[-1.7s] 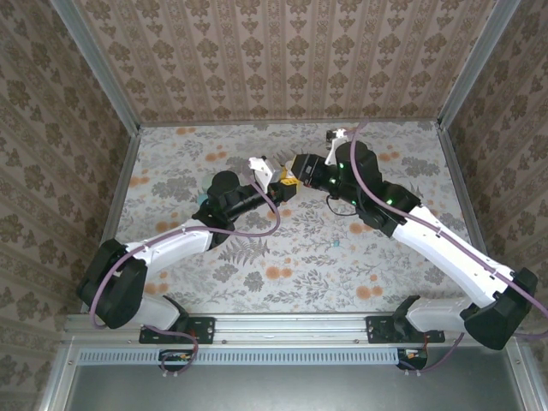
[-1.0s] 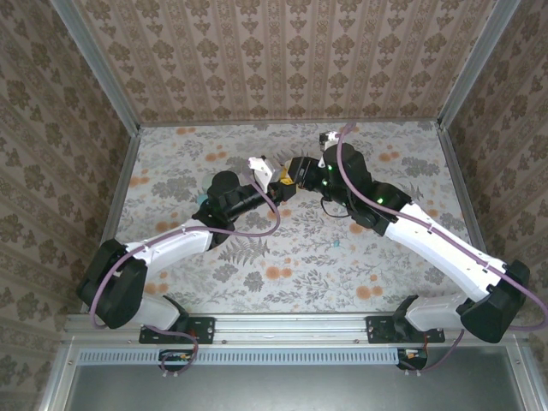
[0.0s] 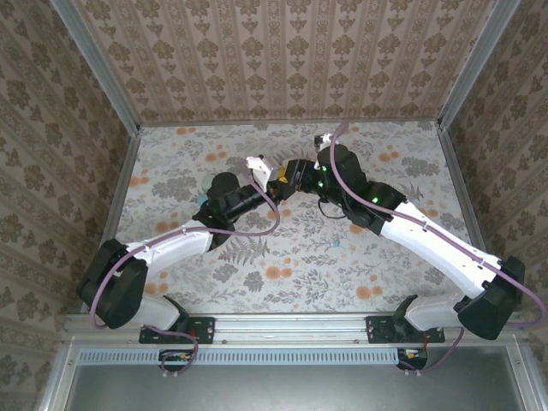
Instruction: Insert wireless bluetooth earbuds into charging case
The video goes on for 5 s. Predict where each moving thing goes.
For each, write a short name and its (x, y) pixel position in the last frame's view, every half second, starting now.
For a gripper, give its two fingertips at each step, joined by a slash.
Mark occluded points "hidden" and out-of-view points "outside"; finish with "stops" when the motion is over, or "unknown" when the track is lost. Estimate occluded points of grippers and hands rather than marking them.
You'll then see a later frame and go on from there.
white charging case: (289, 168) (289, 168) (290, 171) (295, 177) (297, 181) (295, 180) (292, 180) (293, 188) (295, 186) stops
white earbud: hidden hidden (289, 174) (293, 180) (295, 183) hidden hidden hidden hidden hidden hidden
robot's left gripper: (294, 168)/(299, 173) (293, 168)/(298, 173) (294, 174)/(298, 180) (299, 182)/(301, 189) (299, 182)/(301, 189) (296, 179)/(300, 185) (289, 174)/(294, 177) (296, 189)/(302, 188) (292, 184)/(298, 181) (289, 188)/(296, 185) (274, 182)/(282, 179)
robot's right gripper: (287, 165)/(296, 167) (287, 165)/(299, 167) (313, 151)/(326, 155) (305, 155)/(319, 160) (297, 164)/(311, 167) (303, 169)/(317, 173) (337, 173)/(352, 180) (340, 184)/(354, 193) (339, 186)/(351, 195) (334, 187)/(346, 196) (332, 187)/(344, 196)

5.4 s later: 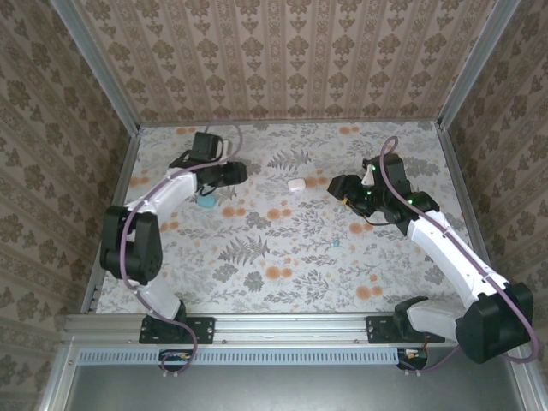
blue charging case: (205, 201) (205, 201) (205, 201) (207, 202) (210, 203) (246, 219) (269, 226) stops
robot's left gripper: (229, 176)/(243, 173) (184, 198)/(201, 191) (189, 199)/(208, 190) (196, 203)/(215, 196) (202, 204)/(216, 199) (235, 217)/(249, 215) (264, 227)/(283, 223) (239, 205)/(259, 199) (189, 188)/(210, 181) stops
robot's right gripper: (329, 186)/(340, 195) (322, 188)/(334, 196) (319, 189)/(331, 198) (319, 189)/(331, 198) (319, 189)/(331, 198) (322, 191)/(335, 199) (329, 203)/(344, 209) (297, 220)/(310, 213) (275, 233)/(283, 218) (271, 233)/(276, 220) (271, 231)/(274, 222)

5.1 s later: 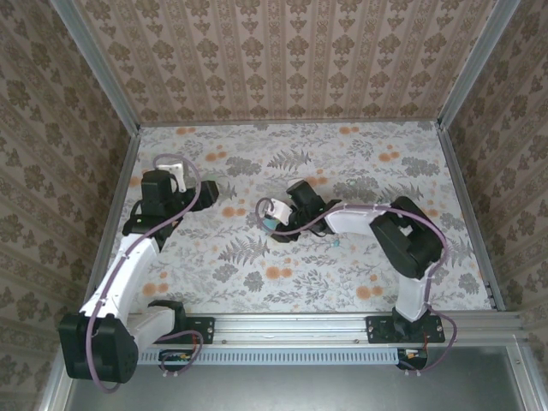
blue charging case: (272, 223) (275, 202) (280, 197) (282, 197) (282, 197) (282, 196) (282, 196) (283, 197) (283, 189) (283, 184) (282, 179)
robot's left gripper: (190, 190)/(213, 184) (243, 181)/(253, 197) (270, 188)/(272, 209) (279, 194)/(279, 213) (281, 194)/(282, 207) (282, 194)/(283, 207) (282, 194)/(283, 207) (282, 196)/(282, 206) (281, 187)/(283, 195) (281, 178)/(284, 187) (280, 176)/(283, 184)
robot's right gripper: (271, 232)/(274, 222) (279, 203)/(280, 194) (283, 207)/(283, 196) (283, 207)/(283, 196) (283, 207)/(283, 195) (283, 206)/(283, 195) (283, 206)/(283, 195) (283, 208)/(283, 196) (288, 198)/(294, 182) (289, 190)/(297, 177) (290, 183)/(300, 173)

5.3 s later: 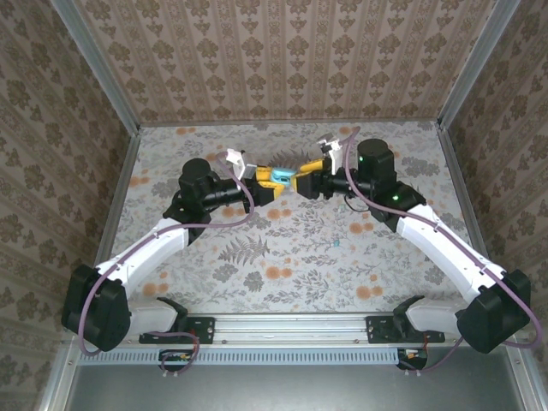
blue earbud: hidden hidden hidden hidden (383, 201) (381, 201) (382, 203) (366, 221) (357, 233) (356, 236) (352, 232)
robot's right gripper: (292, 176)/(301, 167) (292, 161)/(304, 155) (337, 164)/(349, 167) (343, 225)/(354, 231) (379, 202)/(387, 207) (382, 196)/(389, 201) (381, 200)/(386, 203) (366, 215)/(372, 217) (351, 230)/(361, 231) (350, 233)/(361, 237) (346, 226)/(355, 230)

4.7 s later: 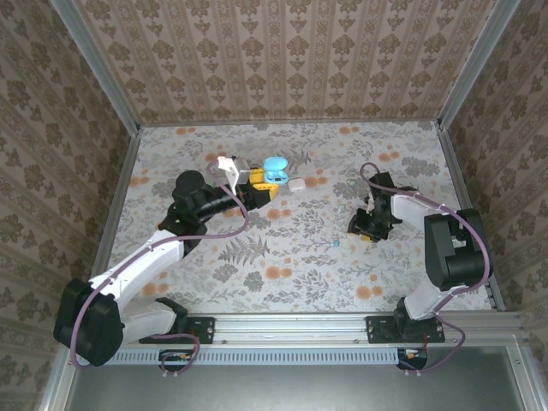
blue charging case: (275, 170) (275, 171) (276, 171) (276, 172) (276, 172) (276, 172) (275, 172) (275, 172) (273, 171) (264, 164) (263, 167)
blue earbud: (356, 235) (350, 232) (343, 235) (337, 237) (336, 236) (336, 236) (336, 237) (336, 237) (331, 233) (302, 206) (294, 185)
robot's left gripper: (272, 175)/(277, 182) (272, 175)/(277, 182) (273, 175)/(277, 183) (273, 176)/(277, 184) (273, 177)/(277, 184) (272, 177)/(277, 184) (272, 176)/(277, 184) (272, 177)/(277, 184) (272, 177)/(277, 184) (261, 170)/(267, 176) (260, 172)/(265, 179)
robot's right gripper: (350, 232)/(360, 236) (345, 226)/(354, 229) (337, 229)/(344, 232) (333, 233)/(341, 235) (331, 230)/(340, 230) (331, 234)/(338, 234) (331, 236)/(338, 235) (331, 236)/(338, 235) (330, 230)/(335, 230) (299, 200)/(302, 202) (292, 177)/(293, 180)

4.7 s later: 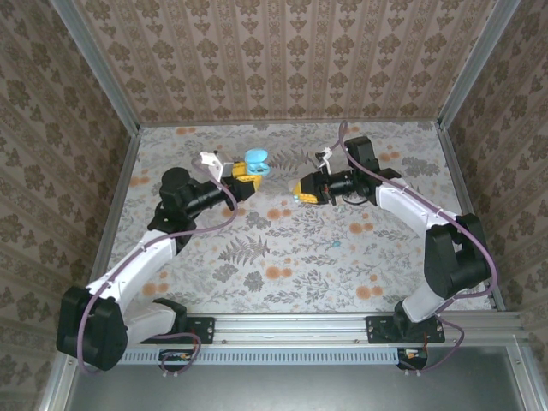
blue charging case: (257, 163) (267, 170) (271, 171) (275, 172) (276, 171) stops
blue earbud: (296, 199) (292, 175) (287, 176) (283, 176) (279, 176) (277, 176) (274, 176) (270, 173) stops
blue earbud: (337, 244) (337, 244) (337, 244) (337, 244) (337, 244) (337, 244) (337, 244) (337, 244) (337, 244) (332, 243) (320, 239)
robot's left gripper: (254, 167)/(259, 174) (264, 176)/(269, 183) (271, 178)/(275, 185) (273, 177)/(277, 185) (273, 176)/(277, 184) (273, 175)/(277, 183) (273, 174)/(277, 182) stops
robot's right gripper: (293, 191)/(295, 194) (290, 166)/(292, 168) (283, 168)/(285, 169) (282, 168)/(285, 169) (280, 169)/(283, 170) (280, 168)/(285, 170) (288, 166)/(295, 169) (341, 214)/(351, 220) (331, 241)/(341, 247) (327, 236)/(336, 242) (314, 232)/(323, 237)

